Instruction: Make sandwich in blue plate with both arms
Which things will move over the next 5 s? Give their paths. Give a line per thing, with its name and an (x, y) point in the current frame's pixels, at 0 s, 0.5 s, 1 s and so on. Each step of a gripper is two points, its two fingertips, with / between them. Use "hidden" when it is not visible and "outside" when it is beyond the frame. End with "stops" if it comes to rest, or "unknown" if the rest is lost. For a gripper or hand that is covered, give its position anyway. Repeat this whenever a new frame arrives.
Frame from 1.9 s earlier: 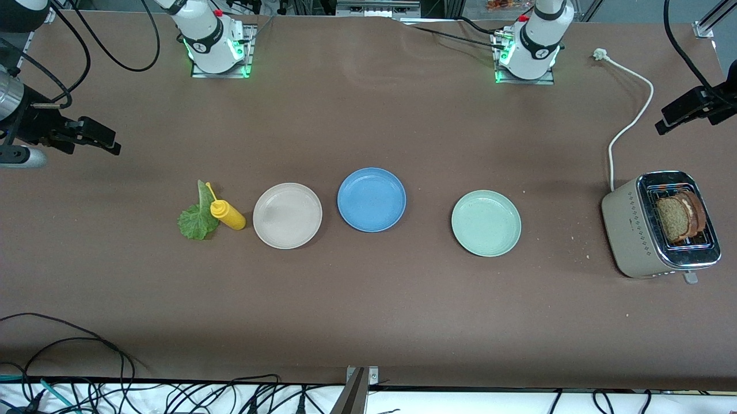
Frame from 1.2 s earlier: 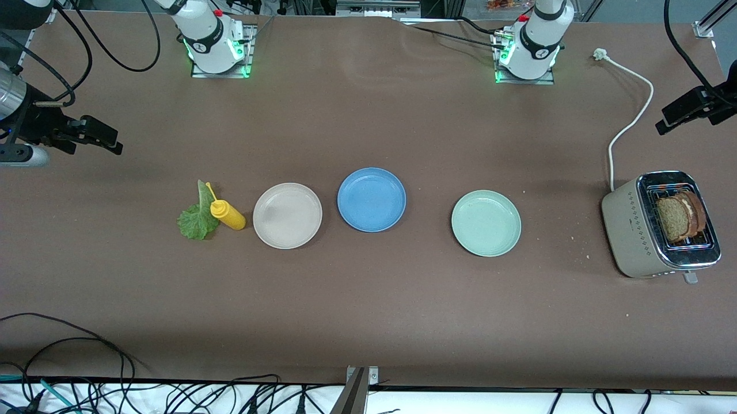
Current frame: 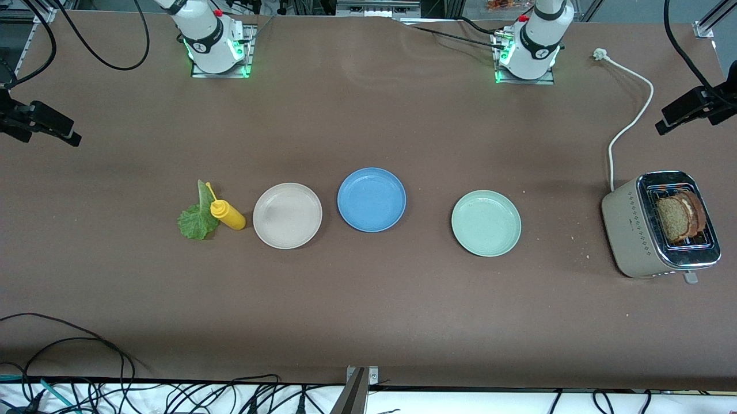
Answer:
robot's left gripper: (660, 129)/(709, 120) (660, 129)/(708, 120) (660, 129)/(709, 120) (662, 131)/(711, 121) (701, 158)/outside (717, 158)/outside (694, 159)/(734, 146) (681, 152)/(724, 141) (680, 151)/(724, 140) (686, 155)/(729, 143) (686, 189)/(729, 180)

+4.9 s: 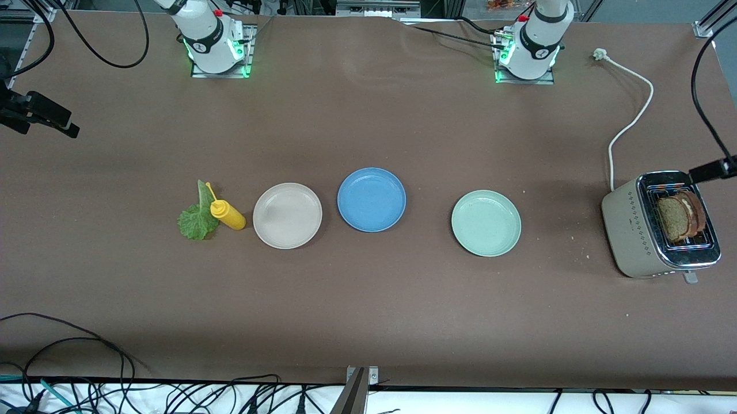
slice of brown bread: (669, 219) (669, 219) (669, 219) (669, 219) (669, 218) (668, 218) (667, 217) (687, 201) (716, 176) (722, 160) (676, 169)
robot's left gripper: (688, 179)/(732, 169) (681, 208)/(722, 200) (668, 221)/(706, 213) (661, 227)/(699, 221) (664, 229)/(701, 223) (666, 228)/(695, 224) (675, 225)/(680, 224) (687, 216)/(692, 215) outside outside (734, 161)/outside

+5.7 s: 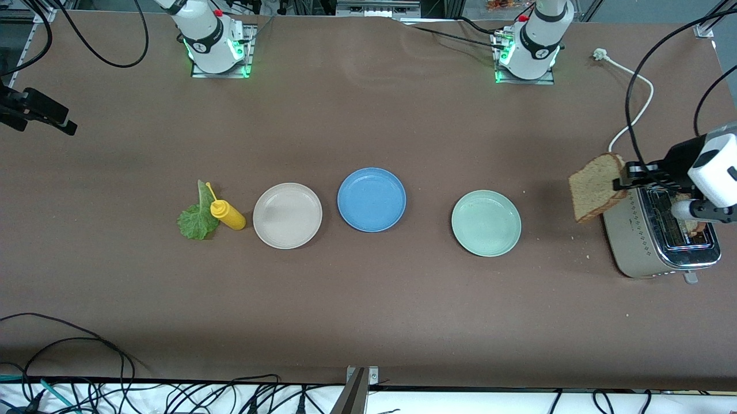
slice of brown bread: (599, 187) (513, 198) (449, 205) (401, 202) (366, 195) (363, 196) (364, 199) (369, 200) stops
robot's left gripper: (617, 185)/(621, 185) (534, 196)/(537, 196) (454, 209)/(456, 209) (409, 205)/(411, 205) (373, 198)/(376, 198) (372, 201)/(374, 200) (371, 205)/(374, 204) (373, 209)/(383, 208) (384, 217)/(408, 211) (405, 225)/(431, 220) (491, 230)/(520, 224)

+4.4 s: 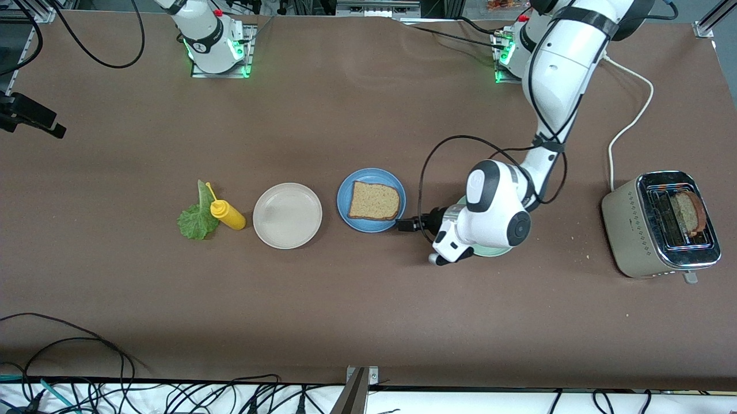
green lettuce leaf: (199, 215) (199, 215) (199, 215) (199, 215) (199, 215) (199, 215) (199, 215) (195, 217) (172, 220) (160, 223) (170, 227)
robot's left gripper: (397, 222)/(422, 217) (470, 230)/(499, 224) (564, 216)/(597, 214) (632, 173)/(679, 178) (636, 133)/(688, 137) (634, 128)/(687, 130) (636, 126)/(688, 128) (656, 122)/(713, 122) stops
robot's right gripper: (17, 128)/(61, 134) (16, 131)/(62, 137) (46, 148)/(87, 153) (96, 178)/(133, 182) (144, 192)/(176, 194) (173, 191)/(202, 193) (187, 193)/(203, 194) (197, 196)/(198, 196) (163, 194)/(165, 194) (149, 194)/(151, 194) (170, 197)/(171, 197)

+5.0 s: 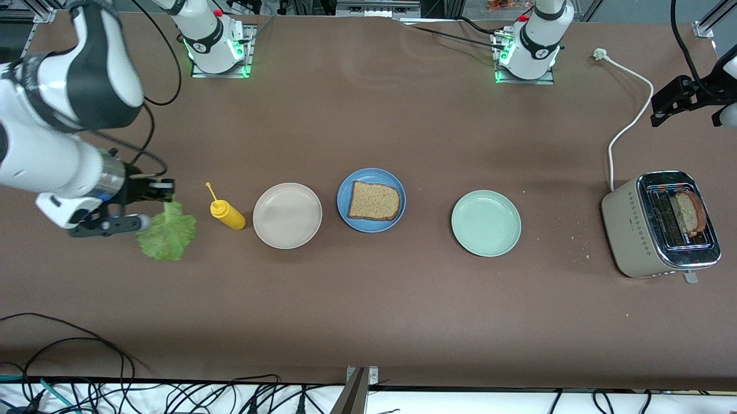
green lettuce leaf: (167, 228) (257, 222) (342, 217) (361, 207) (364, 201) stops
robot's right gripper: (167, 197)/(168, 197) (260, 188)/(262, 188) (338, 190)/(340, 190) (360, 182)/(361, 182) (358, 179)/(373, 177) (328, 188)/(363, 183) (269, 190)/(307, 182) (207, 183)/(243, 168) (150, 193)/(178, 168) (165, 214)/(179, 184) (192, 228)/(199, 196)

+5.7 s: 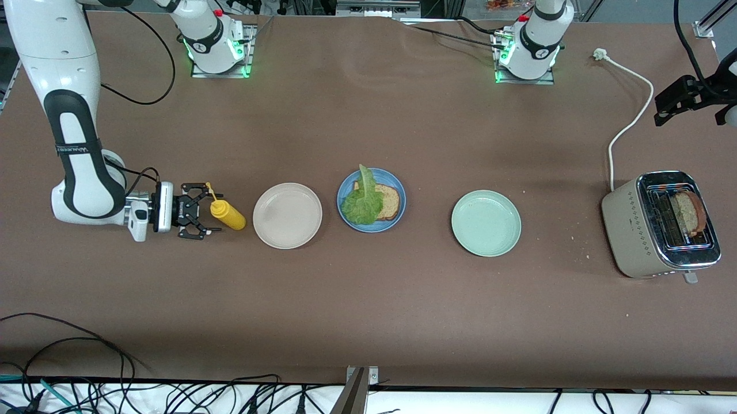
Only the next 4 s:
yellow mustard bottle: (228, 214) (229, 213) (229, 214) (229, 217) (253, 210) (263, 203) (289, 198) (302, 191) (303, 187)
robot's right gripper: (220, 228)/(222, 197) (232, 226)/(232, 197) (234, 219)/(234, 210) (236, 219)/(236, 214) (254, 215)/(254, 210) (280, 207)/(280, 204) (301, 204)/(300, 202) (313, 197)/(311, 194) (313, 193)/(312, 191)

